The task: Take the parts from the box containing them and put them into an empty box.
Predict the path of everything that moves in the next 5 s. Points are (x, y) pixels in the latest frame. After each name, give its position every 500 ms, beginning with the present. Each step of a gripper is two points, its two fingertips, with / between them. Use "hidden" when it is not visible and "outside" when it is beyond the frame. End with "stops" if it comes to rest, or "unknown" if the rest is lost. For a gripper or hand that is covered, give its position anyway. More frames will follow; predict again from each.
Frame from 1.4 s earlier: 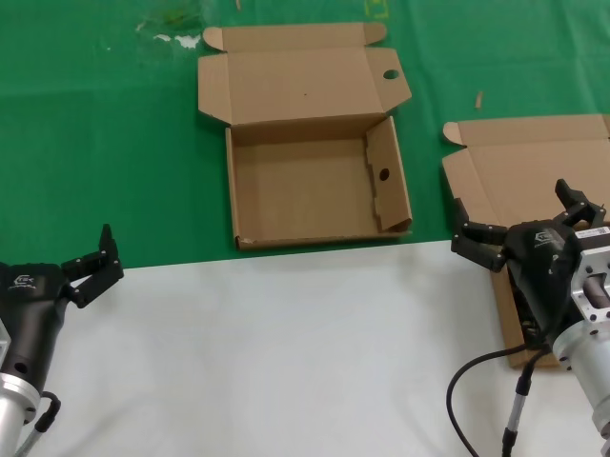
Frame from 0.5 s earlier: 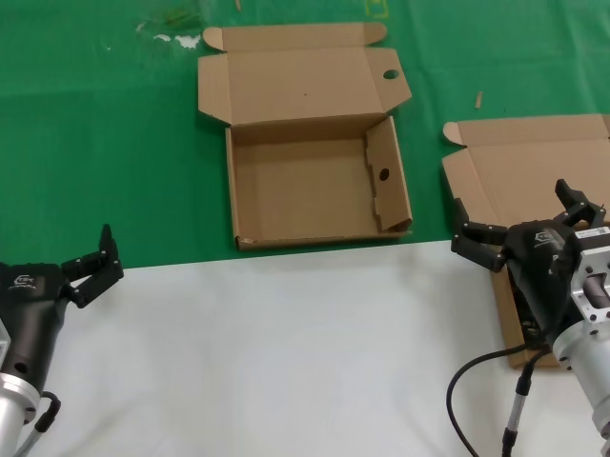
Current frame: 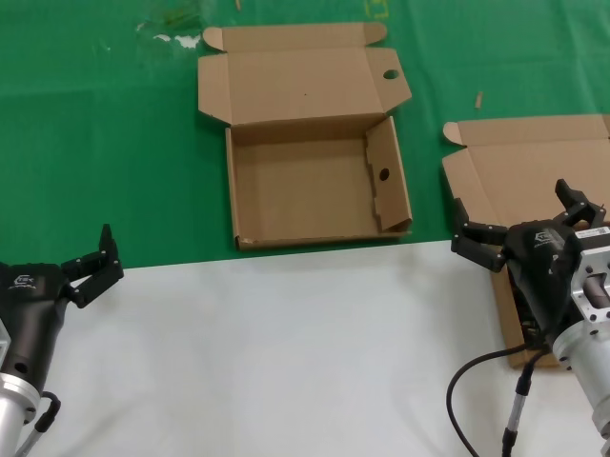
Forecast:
bundled black power cord: hidden hidden hidden (579, 272) (578, 269) (577, 266) (577, 263) (577, 262) (580, 239) (583, 217) (500, 195)
robot's right gripper: (484, 205)/(585, 191) (484, 218)/(586, 194) (576, 245)/outside outside outside outside (602, 283)/outside (602, 274)/outside outside outside (514, 207)/(520, 196)

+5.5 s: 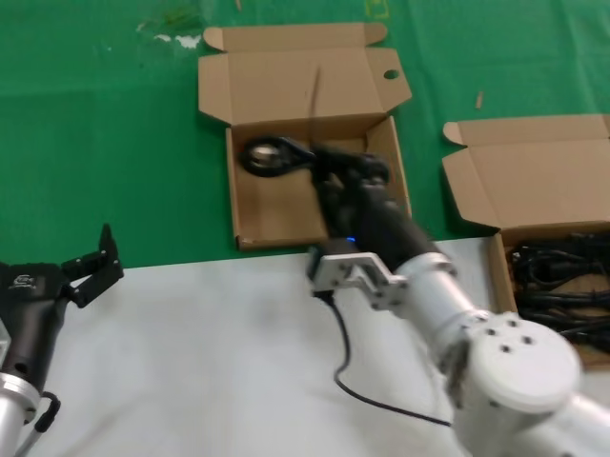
robot's right gripper: (332, 160)/(336, 149) (325, 148)/(328, 137) (333, 150)/(336, 137) (332, 157)/(338, 131) (336, 177)/(358, 124) (351, 195)/(406, 129) (377, 200)/(456, 143) (413, 201)/(506, 161) (458, 202)/(558, 181) (481, 203)/(582, 191) (481, 203)/(582, 191)

